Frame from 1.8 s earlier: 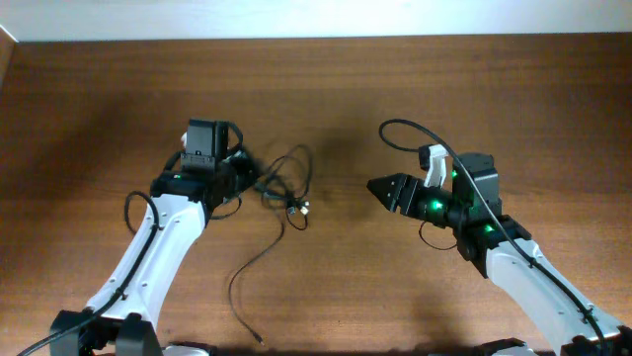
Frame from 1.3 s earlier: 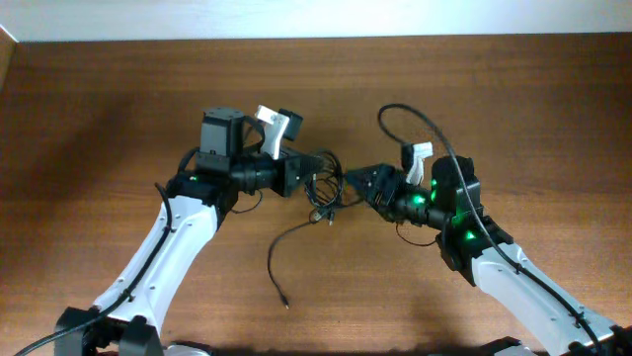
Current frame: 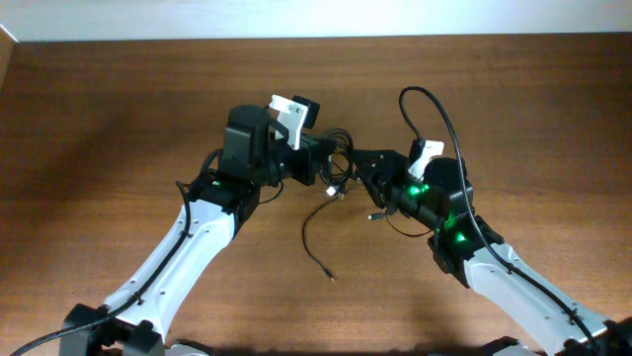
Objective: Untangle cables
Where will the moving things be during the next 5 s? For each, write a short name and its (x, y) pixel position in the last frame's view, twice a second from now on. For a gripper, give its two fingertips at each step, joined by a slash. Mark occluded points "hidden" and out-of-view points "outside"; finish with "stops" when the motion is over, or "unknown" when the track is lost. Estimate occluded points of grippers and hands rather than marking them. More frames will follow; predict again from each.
short black USB cable: (337, 160) (324, 165) (314, 166) (307, 167) (311, 170) (290, 167) (263, 158) (302, 160) (299, 161) stops
long black cable: (336, 196) (350, 170) (337, 168) (325, 168) (327, 168) (327, 156) (321, 169) (330, 164) (328, 160) (325, 155) (325, 152)
thin black cable with silver plug: (339, 169) (330, 171) (320, 172) (311, 172) (314, 174) (297, 169) (272, 163) (306, 167) (305, 169) stops
robot's left gripper: (334, 143)/(334, 143) (297, 153)/(297, 153) (242, 141)/(242, 141) (302, 155)/(302, 155) (307, 157)/(307, 157) (262, 151)/(262, 151) (233, 139)/(233, 139) (306, 146)/(306, 146) (283, 140)/(283, 140) (283, 143)/(283, 143) (287, 145)/(287, 145)
robot's right gripper: (354, 154)/(359, 168) (377, 138)/(377, 138) (403, 162)/(406, 171) (339, 165)/(346, 176) (324, 153)/(328, 158) (384, 114)/(384, 114) (391, 162)/(391, 162) (379, 157)/(383, 164) (338, 177)/(340, 188) (323, 178)/(325, 188) (322, 181)/(324, 191)

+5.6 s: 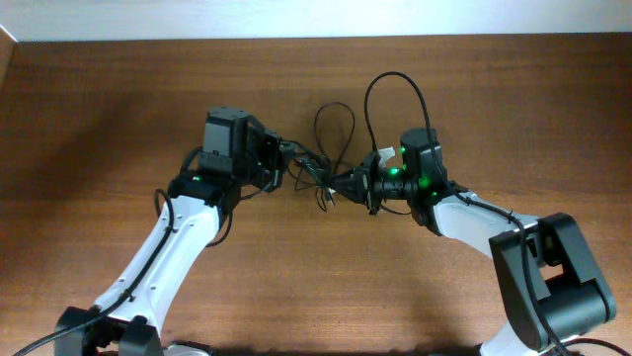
short black USB cable: (307, 168) (301, 161) (310, 173) (308, 172) (308, 145) (318, 127) (333, 133) (303, 162) (313, 187) (334, 206) (329, 197)
long black cable: (327, 151) (328, 148) (327, 153) (322, 152) (323, 141) (332, 133) (334, 141) (329, 162) (345, 170) (362, 173) (361, 173)
thin black cable with silver plug: (315, 177) (307, 168) (313, 177) (314, 174) (312, 149) (320, 134) (334, 141) (318, 171) (331, 193) (350, 208) (349, 205)
robot's left gripper: (293, 146)/(293, 146) (301, 141)/(301, 141) (311, 145)/(311, 145) (276, 159)/(276, 159) (282, 123)/(282, 123) (309, 99)/(309, 99) (312, 101)/(312, 101) (291, 105)/(291, 105) (259, 180)/(288, 170) (315, 231)/(326, 211) (312, 231)/(319, 215)
robot's right gripper: (325, 182)/(325, 183) (341, 195)/(354, 204) (326, 178)/(332, 197) (319, 171)/(319, 171) (352, 157)/(360, 170) (339, 144)/(340, 175) (336, 151)/(338, 194) (333, 180)/(333, 180) (369, 179)/(369, 179) (371, 187)/(371, 187) (371, 188)/(371, 188)

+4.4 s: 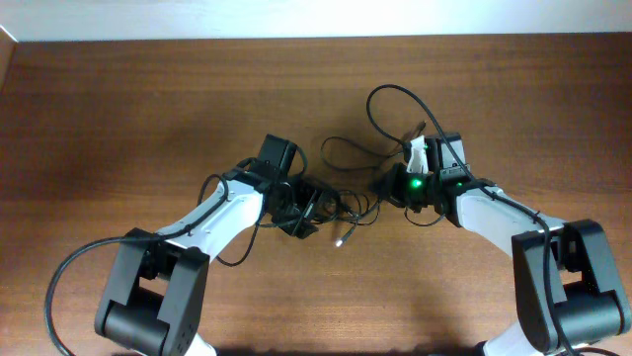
short black USB cable: (335, 206) (329, 209) (329, 148) (314, 156) (335, 166) (343, 169) (337, 162) (340, 161) (345, 169) (332, 181) (331, 184)
long black cable: (362, 173) (362, 173) (354, 173) (337, 174) (345, 179) (355, 182) (350, 175) (350, 170) (356, 176) (344, 186) (343, 187)
thin black cable with silver plug: (351, 208) (350, 210) (347, 189) (336, 188) (349, 199) (359, 199) (350, 187) (347, 179) (356, 189) (339, 197) (337, 197)
robot's left gripper: (318, 228)/(333, 202) (307, 234)/(316, 214) (324, 152)/(324, 152) (305, 157)/(305, 157) (325, 169)/(325, 169) (342, 163)/(342, 163) (331, 156)/(332, 155) (331, 167)/(331, 167) (309, 166)/(327, 162) (323, 159)/(323, 159) (320, 167)/(320, 167)
robot's right gripper: (370, 186)/(371, 187) (371, 188)/(371, 188) (355, 193)/(358, 194) (370, 158)/(374, 160) (342, 153)/(348, 154) (359, 177)/(359, 178) (339, 170)/(339, 170) (359, 158)/(359, 158) (361, 166)/(362, 166) (340, 175)/(361, 185) (340, 175)/(361, 185)

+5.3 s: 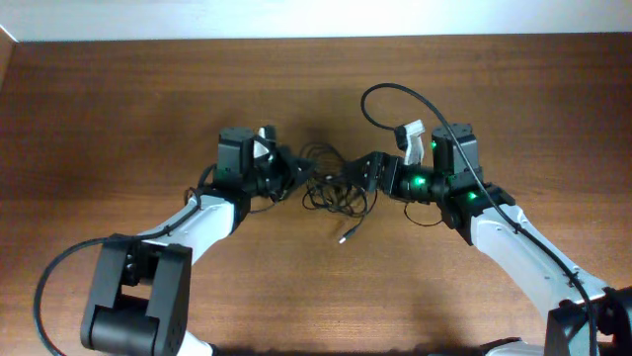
short black USB cable: (332, 183) (321, 169) (319, 174) (326, 182) (331, 185) (329, 184) (326, 184) (324, 183) (322, 181) (321, 169) (323, 166)
long black cable: (343, 185) (330, 178) (327, 174) (329, 172) (331, 174) (330, 174) (334, 176) (335, 177) (340, 178) (353, 190) (340, 191)
thin black cable with silver plug: (337, 195) (323, 185) (314, 185) (317, 189) (327, 197) (326, 194) (332, 195) (334, 195) (339, 194) (348, 196) (342, 194)
robot's left gripper: (318, 166)/(318, 166) (290, 134)/(290, 134) (306, 146)/(306, 143) (297, 223)/(311, 189) (328, 208)/(333, 193) (317, 203)/(317, 203) (299, 177)/(299, 177) (299, 177)/(299, 177) (306, 172)/(306, 172) (268, 138)/(268, 138) (275, 135)/(275, 135)
robot's right gripper: (344, 170)/(369, 179) (308, 198)/(321, 208) (328, 185)/(328, 185) (335, 184)/(335, 184) (335, 185)/(336, 185) (336, 189)/(336, 189) (381, 224)/(383, 226) (351, 213)/(370, 227) (353, 213)/(354, 214) (407, 181)/(407, 181) (401, 167)/(410, 175)

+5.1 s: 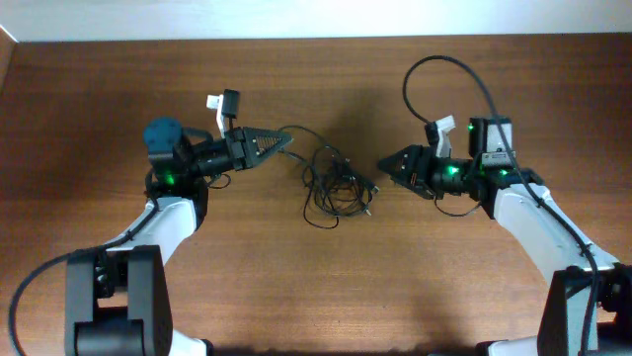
short black USB cable: (324, 166) (325, 167) (323, 165) (325, 166) (320, 164) (312, 151) (299, 134) (300, 135) (303, 139) (325, 138) (298, 142)
long black cable: (336, 191) (333, 192) (330, 191) (331, 192) (331, 194) (355, 185) (350, 181) (345, 182) (346, 186) (385, 201) (419, 206)
thin black cable with silver plug: (340, 193) (340, 195) (340, 196) (342, 199) (341, 204) (353, 184) (330, 174) (325, 175) (332, 183) (423, 198) (471, 203)
robot's left gripper: (286, 137)/(286, 137) (295, 138)/(295, 138) (291, 125)/(291, 125) (291, 124)/(291, 124) (292, 128)/(292, 128) (253, 136)/(253, 136) (237, 87)/(237, 87) (264, 91)/(264, 91) (267, 95)/(267, 95) (266, 90)/(266, 90) (213, 129)/(213, 129)
robot's right gripper: (386, 165)/(397, 175) (337, 151)/(353, 170) (319, 144)/(336, 161) (316, 146)/(330, 164) (319, 187)/(319, 187) (466, 175)/(466, 175) (474, 176)/(500, 195) (352, 142)/(367, 166) (344, 190)/(344, 190) (442, 213)/(442, 213) (500, 217)/(500, 217)

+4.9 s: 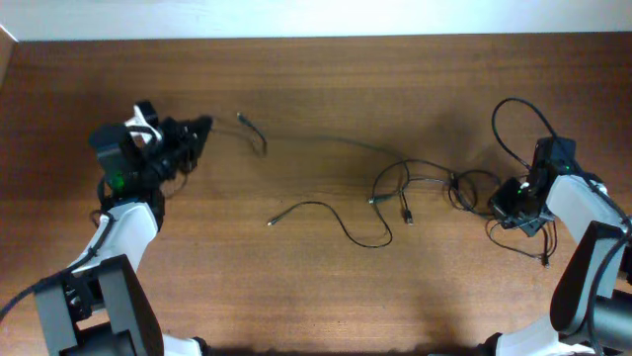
short black USB cable: (299, 146) (293, 126) (133, 120) (117, 147) (67, 109) (161, 36) (112, 114) (111, 143) (142, 138) (155, 153) (179, 173)
robot's left gripper: (210, 119)/(210, 119) (197, 86)/(197, 86) (56, 84)/(56, 84) outside outside outside outside (61, 100)/(61, 100) (134, 124)/(155, 93) (213, 103)/(209, 58) (238, 109)/(276, 85)
robot's right gripper: (500, 217)/(500, 217) (501, 216)/(501, 216) (501, 214)/(501, 214) (501, 215)/(501, 215) (501, 215)/(501, 215) (501, 215)/(501, 215) (501, 214)/(501, 215) (501, 214)/(501, 215) (500, 214)/(501, 215) (499, 213)/(501, 215) (492, 203)/(509, 219)

